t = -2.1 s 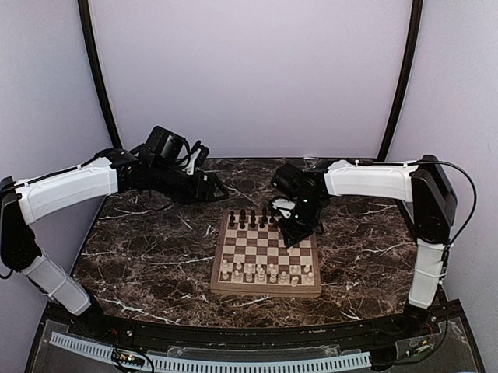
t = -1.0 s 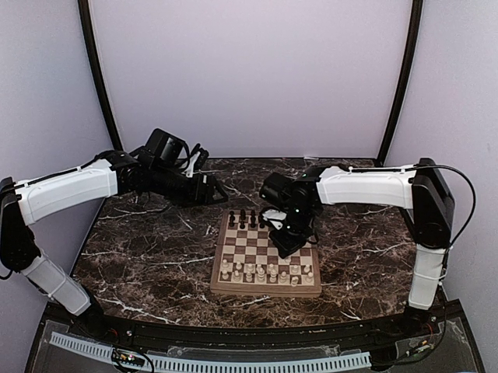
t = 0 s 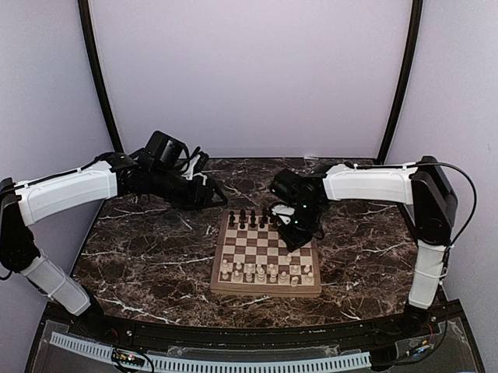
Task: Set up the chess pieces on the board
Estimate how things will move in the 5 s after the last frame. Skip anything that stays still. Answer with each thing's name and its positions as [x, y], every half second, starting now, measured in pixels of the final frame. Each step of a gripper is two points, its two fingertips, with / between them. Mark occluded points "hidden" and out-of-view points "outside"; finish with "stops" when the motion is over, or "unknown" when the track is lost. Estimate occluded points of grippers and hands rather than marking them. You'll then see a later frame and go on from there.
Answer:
white chess pawn: [289, 256] [287, 261] [287, 264] [286, 265] [285, 262] [283, 260] [285, 255] [294, 251] [304, 250] [311, 236] [310, 232]
robot's left gripper: [207, 205]/[226, 202] [208, 207]/[227, 203] [209, 207]/[228, 203] [209, 207]/[228, 203] [209, 207]/[228, 203] [209, 207]/[228, 203] [209, 207]/[228, 204] [211, 209]/[229, 206] [215, 206]/[233, 203] [221, 204]/[238, 201] [223, 202]/[240, 199]
robot's right gripper: [289, 251]/[290, 250] [283, 259]/[283, 259] [287, 248]/[289, 247] [283, 257]/[287, 253] [285, 266]/[289, 263] [288, 259]/[290, 258] [293, 253]/[294, 253] [301, 250]/[302, 251] [309, 249]/[310, 250] [316, 252]/[317, 252] [317, 218]/[323, 220]

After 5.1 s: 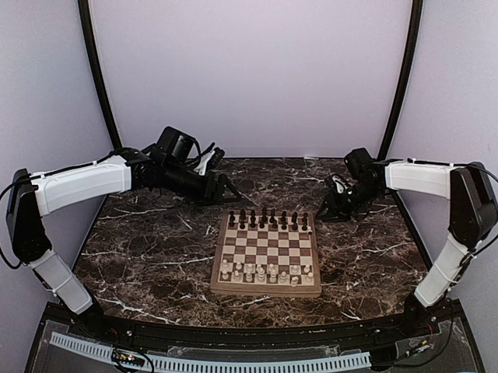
white chess pawn: [310, 232] [310, 232] [310, 232] hidden hidden [286, 215] [270, 209] [268, 210] [275, 227] hidden hidden
robot's left gripper: [223, 201]/[240, 198] [222, 199]/[239, 196] [218, 203]/[236, 201] [218, 204]/[235, 201] [217, 204]/[235, 201] [235, 192]/[248, 187] [260, 207]/[269, 202] [267, 210]/[269, 208] [271, 216]/[273, 216] [279, 243]/[281, 247] [279, 261]/[281, 264]
robot's right gripper: [317, 217]/[323, 220] [312, 220]/[319, 222] [307, 229]/[315, 229] [307, 233]/[315, 233] [311, 233]/[315, 232] [292, 221]/[295, 220] [272, 215]/[274, 213] [268, 216]/[270, 214] [293, 227]/[300, 223] [332, 219]/[342, 219] [332, 222]/[342, 222]

